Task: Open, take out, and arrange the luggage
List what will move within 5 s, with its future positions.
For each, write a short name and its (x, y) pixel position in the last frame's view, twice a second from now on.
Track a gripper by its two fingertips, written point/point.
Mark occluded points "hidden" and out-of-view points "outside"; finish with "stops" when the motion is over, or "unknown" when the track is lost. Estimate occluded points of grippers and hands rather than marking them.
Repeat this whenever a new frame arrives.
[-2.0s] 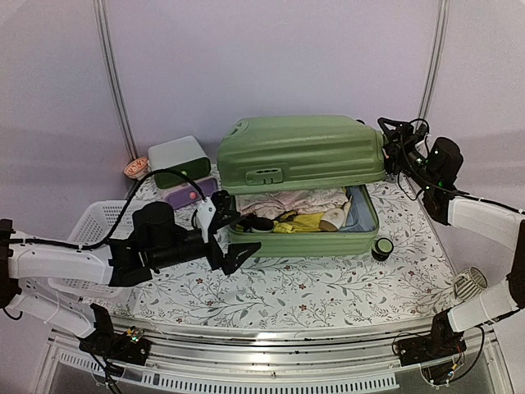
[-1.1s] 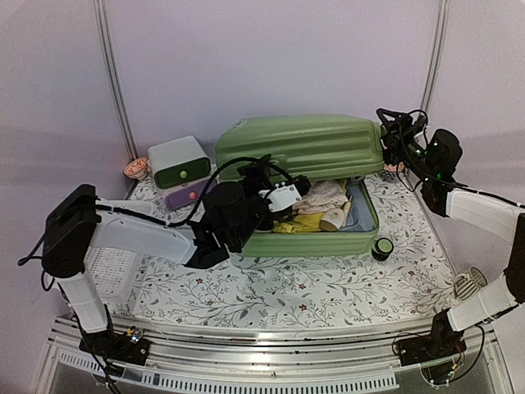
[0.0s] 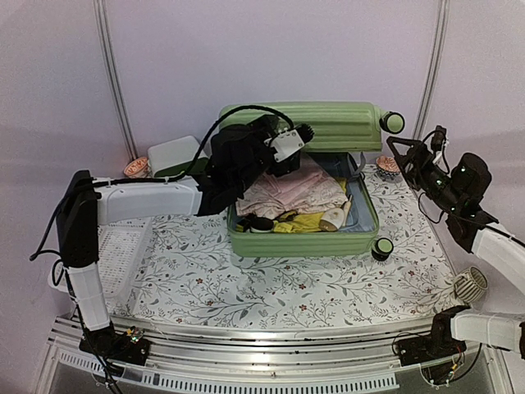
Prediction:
green hard-shell suitcase: (302, 178) (302, 177) (302, 177) (301, 172) (299, 162) (299, 157) (299, 157) (301, 158) stops
robot's left gripper: (275, 116)/(296, 148) (275, 115)/(297, 147) (274, 114)/(296, 145) (267, 109)/(291, 139) (228, 115)/(261, 140) (208, 122)/(235, 131) (222, 100)/(243, 104) (227, 96)/(246, 97) (228, 98)/(247, 100) (227, 101)/(246, 103) (227, 104)/(245, 106)
robot's right gripper: (388, 140)/(394, 156) (377, 156)/(406, 139) (345, 167)/(369, 136) (330, 132)/(353, 103) (326, 98)/(353, 76) (326, 77)/(355, 59) (324, 75)/(351, 56) (328, 98)/(354, 76) (339, 116)/(368, 93) (355, 106)/(380, 100) (365, 86)/(377, 86)

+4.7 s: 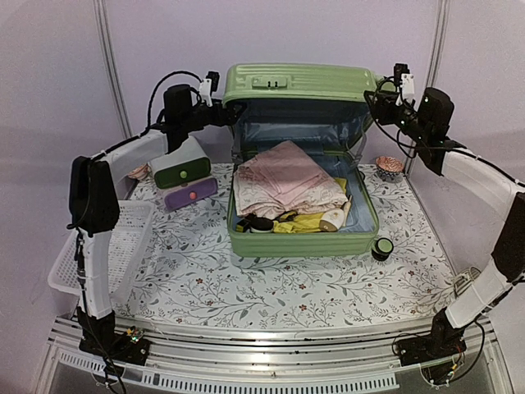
green hard-shell suitcase: (300, 161) (298, 163) (296, 165) (294, 167) (294, 167) (295, 166) (295, 166) (292, 164) (284, 165) (288, 166) (293, 165)
plain pink towel: (285, 175) (284, 178) (284, 181) (283, 185) stops
robot's left gripper: (227, 104)/(245, 106) (226, 107)/(245, 109) (222, 112)/(242, 114) (204, 124)/(226, 125) (210, 107)/(231, 107) (209, 105)/(230, 102) (209, 104)/(229, 100) (207, 107)/(227, 102) (191, 125)/(214, 121) (193, 116)/(216, 114) (224, 89)/(252, 96)
robot's right gripper: (365, 94)/(379, 93) (360, 68)/(371, 69) (356, 46)/(368, 47) (351, 46)/(363, 46) (358, 70)/(377, 70) (365, 99)/(384, 96) (347, 107)/(348, 106) (321, 68)/(321, 68) (316, 63)/(317, 63) (321, 78)/(324, 78) (343, 70)/(347, 70)

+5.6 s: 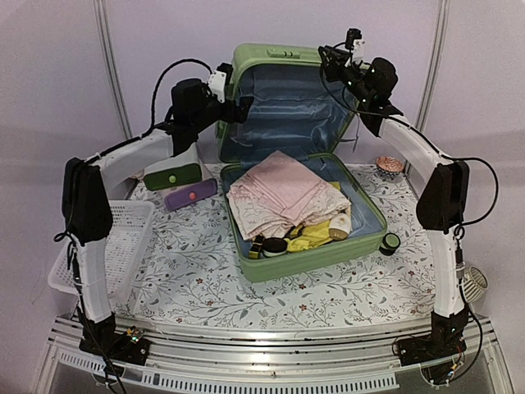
green hard-shell suitcase: (298, 163) (298, 163) (297, 163) (296, 163) (296, 163) (293, 163) (291, 163) (290, 170) (290, 185) (290, 190) (290, 190)
plain pink towel: (282, 186) (282, 186) (282, 186) (282, 186) (281, 187) (281, 187) (281, 187) (277, 195) (275, 209) (275, 213) (275, 213)
robot's left gripper: (227, 91)/(254, 100) (225, 91)/(252, 99) (222, 89)/(249, 93) (217, 92)/(244, 95) (215, 92)/(241, 93) (210, 96)/(235, 95) (209, 106)/(231, 102) (211, 112)/(232, 108) (216, 118)/(236, 114) (203, 104)/(224, 101) (190, 147)/(216, 146)
robot's right gripper: (321, 49)/(326, 48) (327, 69)/(333, 68) (328, 160)/(341, 153) (339, 226)/(345, 223) (323, 251)/(324, 250) (322, 256)/(324, 255) (329, 226)/(332, 225) (316, 269)/(318, 267) (303, 270)/(310, 264) (327, 202)/(341, 199) (335, 158)/(361, 159)

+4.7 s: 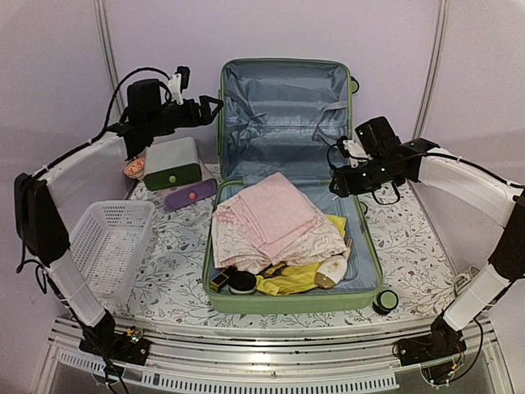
green hard-shell suitcase: (290, 190) (290, 190) (290, 190) (290, 190) (290, 190) (294, 188) (298, 185) (307, 179) (314, 170) (321, 164) (322, 164)
plain pink towel: (275, 213) (275, 213) (275, 213) (275, 213) (275, 213) (281, 212) (288, 211) (299, 204) (309, 195) (314, 187) (314, 187)
robot's left gripper: (200, 107)/(223, 104) (176, 175)/(203, 172) (177, 220)/(199, 217) (199, 251)/(219, 246) (206, 257)/(217, 254) (213, 256)/(214, 256) (224, 248)/(225, 247) (234, 238)/(235, 237) (244, 227)/(246, 226) (249, 224)/(257, 215) (213, 210)/(234, 196)
robot's right gripper: (331, 189)/(348, 186) (337, 145)/(366, 147) (351, 117)/(370, 120) (345, 121)/(357, 123) (343, 117)/(352, 118) (341, 121)/(343, 121) (352, 110)/(354, 110) (362, 105)/(364, 104) (360, 96)/(367, 96) (359, 92)/(381, 92) (376, 108)/(398, 113)

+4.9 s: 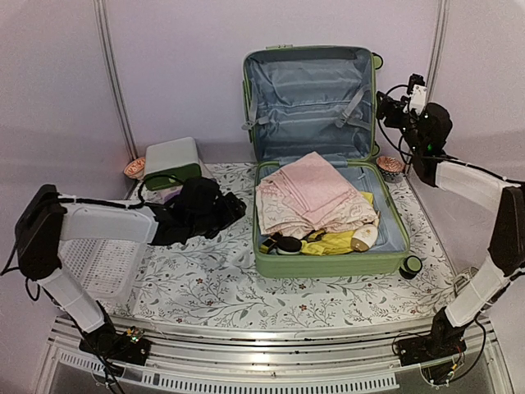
white perforated basket: (105, 250) (105, 250) (106, 250) (120, 253) (152, 248) (187, 241) (206, 238) stops
robot's left gripper: (224, 220)/(243, 205) (146, 207)/(170, 195) (134, 240)/(154, 234) (159, 242)/(167, 240) (198, 239)/(205, 237) (243, 220)/(250, 216) (248, 214)/(269, 203) (255, 194)/(275, 197) (267, 192)/(285, 205) (280, 197)/(296, 216) (296, 210)/(314, 243)
robot's right gripper: (377, 93)/(400, 98) (365, 154)/(387, 159) (363, 166)/(384, 172) (366, 170)/(387, 176) (366, 173)/(387, 179) (369, 172)/(390, 179) (366, 175)/(387, 181) (351, 185)/(359, 189) (345, 190)/(352, 194) (343, 190)/(346, 193) (354, 195)/(355, 196)

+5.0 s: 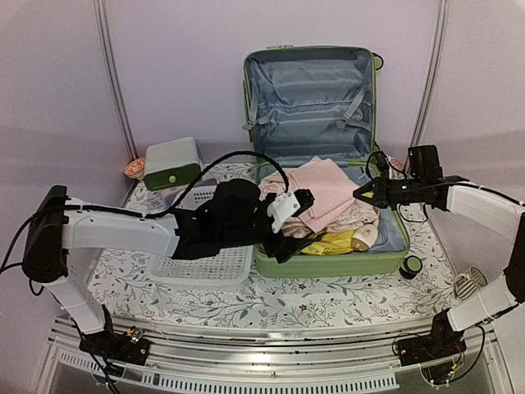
plain pink towel: (322, 194) (327, 199) (329, 199) (329, 199) (329, 199) (313, 191) (273, 186) (231, 192) (206, 206) (193, 216) (188, 226)
robot's left gripper: (296, 210)/(313, 241) (312, 201)/(329, 236) (327, 213)/(339, 242) (327, 215)/(333, 228) (329, 221)/(330, 223) (317, 192)/(318, 194) (275, 175)/(277, 177) (226, 187)/(228, 188) (201, 203)/(202, 204) (187, 219)/(188, 220) (184, 231)/(186, 231)
robot's right gripper: (354, 195)/(354, 195) (358, 205)/(358, 205) (359, 207)/(360, 207) (360, 206)/(361, 206) (361, 207)/(361, 208) (351, 182)/(352, 183) (306, 154)/(306, 154) (253, 159)/(253, 159) (227, 173)/(227, 174) (212, 189)/(212, 189) (206, 201)/(206, 201)

